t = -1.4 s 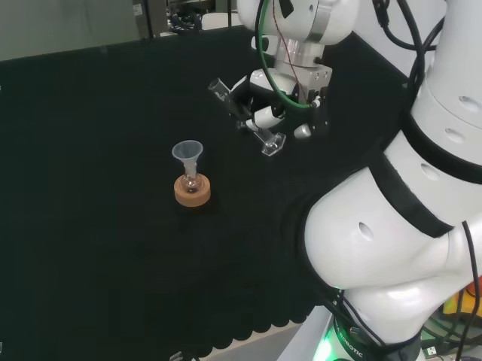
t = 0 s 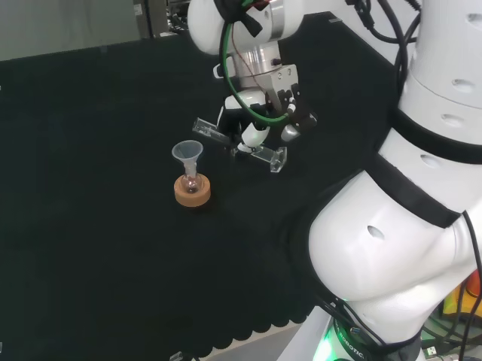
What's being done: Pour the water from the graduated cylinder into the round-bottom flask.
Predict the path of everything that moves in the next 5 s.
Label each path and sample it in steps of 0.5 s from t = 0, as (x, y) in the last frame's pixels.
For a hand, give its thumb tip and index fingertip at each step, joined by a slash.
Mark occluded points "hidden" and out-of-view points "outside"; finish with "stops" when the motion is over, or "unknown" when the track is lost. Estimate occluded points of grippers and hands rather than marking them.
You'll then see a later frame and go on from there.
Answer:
five-fingered robot hand: (235, 152)/(222, 139) (239, 155)/(225, 144) (242, 157)/(228, 147) (240, 155)/(226, 146) stops

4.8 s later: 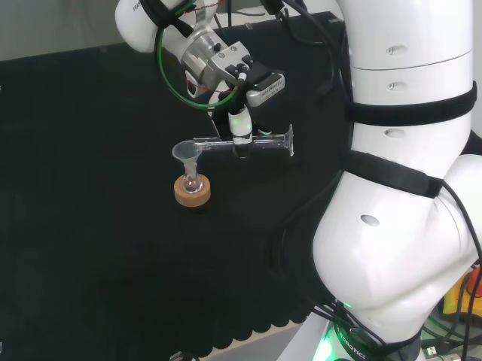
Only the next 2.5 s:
clear glass graduated cylinder: (243, 142) (244, 140) (243, 138) (240, 137) (238, 137) (233, 136)
five-fingered robot hand: (242, 152)/(226, 143) (243, 150)/(226, 141) (242, 148)/(225, 139) (239, 147)/(223, 138) (237, 146)/(221, 137) (231, 145)/(216, 136)

